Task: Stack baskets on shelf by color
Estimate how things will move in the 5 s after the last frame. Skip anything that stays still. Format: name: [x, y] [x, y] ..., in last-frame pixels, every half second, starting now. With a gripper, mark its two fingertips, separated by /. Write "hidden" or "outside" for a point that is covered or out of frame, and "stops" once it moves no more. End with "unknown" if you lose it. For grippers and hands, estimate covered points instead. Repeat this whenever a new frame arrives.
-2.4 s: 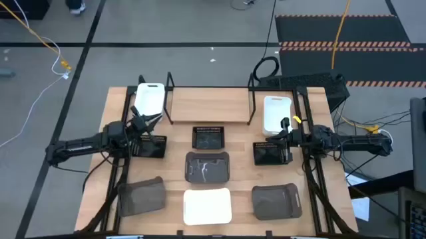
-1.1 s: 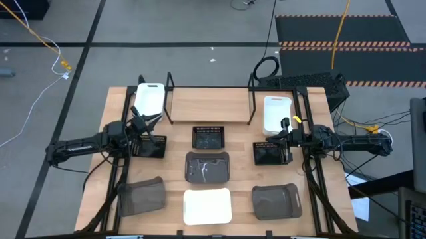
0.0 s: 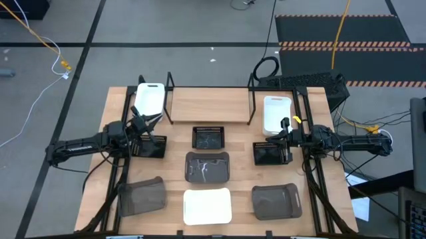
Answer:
robot's right gripper: [265, 141]/[265, 141] [265, 141]/[265, 141] [265, 141]/[265, 141] [265, 141]/[265, 141] [265, 141]/[265, 141] [265, 141]/[265, 141] [265, 141]/[265, 141] [265, 140]/[265, 140] [272, 122]/[272, 122] [271, 115]/[271, 115] [271, 114]/[274, 109]

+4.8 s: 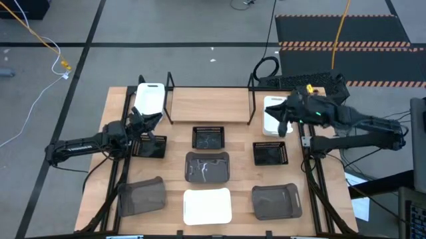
white plastic basket: [277, 116] [277, 116] [277, 116] [282, 114] [266, 84] [220, 80] [195, 95] [190, 100] stops
robot's left gripper: [162, 114]/[163, 115] [160, 111]/[161, 112] [161, 112]/[162, 113] [162, 111]/[163, 112] [158, 103]/[159, 105] [162, 94]/[164, 96] [159, 91]/[161, 92] [158, 90]/[160, 92] [157, 94]/[163, 99] [155, 92]/[161, 96] [156, 96]/[162, 101]
robot's right gripper: [266, 109]/[266, 107] [271, 130]/[274, 123] [272, 133]/[274, 127] [274, 131]/[274, 131] [270, 93]/[270, 93] [205, 97]/[205, 97] [191, 112]/[191, 112] [189, 112]/[189, 110] [207, 110]/[207, 106] [209, 109]/[210, 106] [203, 110]/[204, 108]

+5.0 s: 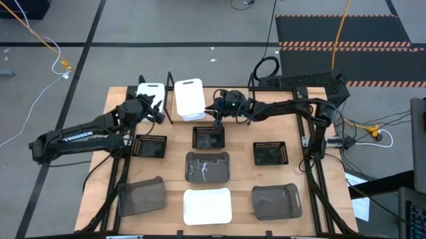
white plastic basket: [149, 102] [149, 102] [148, 102] [148, 102] [151, 103] [151, 103] [134, 95] [127, 78] [155, 75] [191, 82] [191, 87]
robot's left gripper: [156, 96]/[162, 101] [151, 100]/[157, 105] [154, 108]/[157, 114] [153, 109]/[156, 116] [154, 111]/[157, 117] [155, 115]/[157, 121] [154, 115]/[155, 115] [144, 87]/[145, 87] [188, 83]/[188, 83] [203, 103]/[203, 103] [203, 108]/[203, 109]
robot's right gripper: [203, 110]/[204, 108] [205, 111]/[205, 109] [226, 110]/[226, 107] [230, 109]/[230, 106] [230, 109]/[230, 106] [230, 110]/[230, 107] [230, 110]/[230, 107] [230, 110]/[230, 107] [232, 109]/[232, 106] [235, 110]/[236, 107] [235, 110]/[236, 107]

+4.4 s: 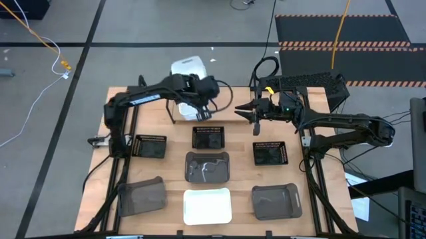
white plastic basket: [190, 81] [191, 86] [192, 91] [192, 93] [191, 93] [189, 93] [186, 88] [187, 88] [189, 87] [190, 87] [191, 83]
robot's left gripper: [204, 100]/[204, 100] [204, 108]/[204, 108] [200, 108]/[201, 112] [195, 102]/[196, 107] [192, 108]/[192, 115] [188, 106]/[189, 109] [182, 105]/[182, 105] [183, 105]/[183, 105] [183, 103]/[183, 103] [188, 103]/[188, 104] [190, 105]/[190, 105]
robot's right gripper: [235, 110]/[236, 107] [235, 110]/[236, 107] [235, 110]/[236, 107] [230, 106]/[230, 103] [228, 106]/[229, 103] [229, 106]/[230, 103] [229, 106]/[230, 103] [229, 106]/[230, 103] [230, 104]/[230, 101] [228, 104]/[229, 101] [219, 103]/[219, 101]

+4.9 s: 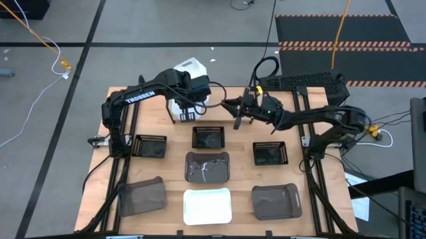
white plastic basket: [191, 82] [189, 86] [187, 90] [186, 90] [184, 88] [186, 98] stops
robot's left gripper: [189, 102]/[189, 103] [190, 106]/[190, 106] [191, 106]/[191, 107] [190, 103]/[190, 104] [185, 104]/[185, 105] [188, 111]/[188, 112] [189, 112]/[189, 113] [190, 102]/[190, 107] [183, 96]/[186, 106] [194, 127]/[195, 133] [189, 126]/[191, 132]
robot's right gripper: [221, 102]/[222, 100] [205, 102]/[206, 101] [203, 107]/[203, 107] [201, 110]/[202, 109] [203, 108]/[204, 107] [204, 107]/[204, 106] [207, 105]/[208, 104] [224, 100]/[224, 99] [231, 137]/[230, 130] [244, 183]/[239, 177] [236, 191]/[230, 189]

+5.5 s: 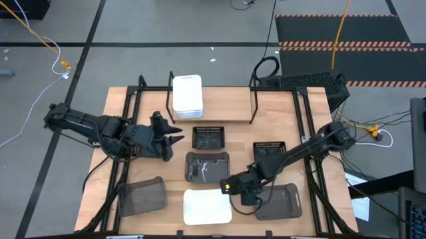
white plastic basket: [207, 206] [208, 205] [202, 154] [196, 103] [190, 80] [189, 86] [188, 92] stops
robot's left gripper: [183, 130]/[185, 136] [182, 134]/[184, 139] [177, 129]/[178, 135] [152, 104]/[155, 110] [154, 106]/[158, 111] [154, 106]/[159, 110] [155, 107]/[159, 111] [162, 130]/[165, 134] [179, 128]/[181, 133] [183, 117]/[186, 121] [180, 106]/[183, 110]
robot's right gripper: [234, 194]/[228, 194] [230, 196]/[228, 197] [218, 176]/[217, 176] [202, 96]/[202, 96] [194, 99]/[194, 99] [197, 106]/[197, 106] [195, 106]/[196, 100] [212, 126]/[210, 119] [230, 137]/[226, 132] [222, 140]/[218, 136] [218, 144]/[218, 144]

